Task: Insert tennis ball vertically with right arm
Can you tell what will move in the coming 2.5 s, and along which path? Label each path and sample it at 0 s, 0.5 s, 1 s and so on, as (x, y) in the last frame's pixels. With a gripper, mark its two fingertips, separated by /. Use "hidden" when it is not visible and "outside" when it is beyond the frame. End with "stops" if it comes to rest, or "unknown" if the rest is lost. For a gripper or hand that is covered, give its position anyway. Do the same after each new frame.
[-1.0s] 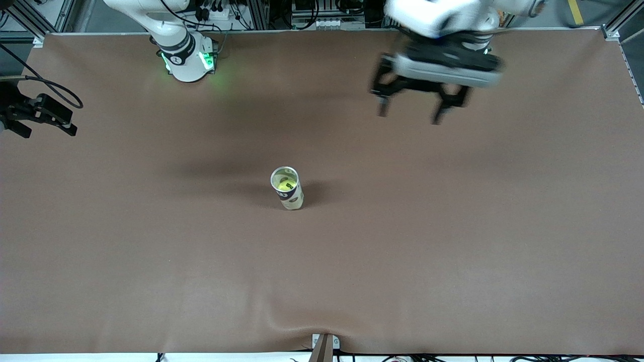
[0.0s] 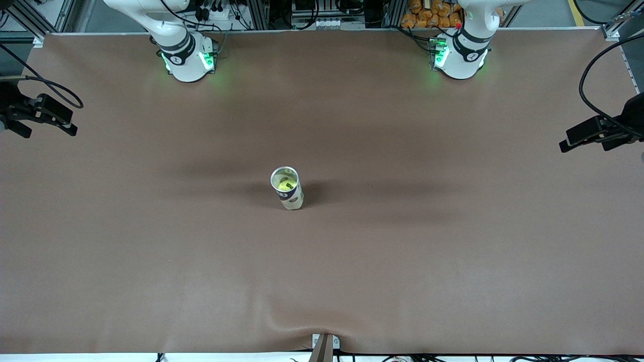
robot's left gripper: (562, 148)/(602, 146) (534, 143)/(571, 141) (533, 130)/(574, 132) (553, 113)/(597, 116) (550, 112)/(594, 112) (546, 110)/(588, 109)

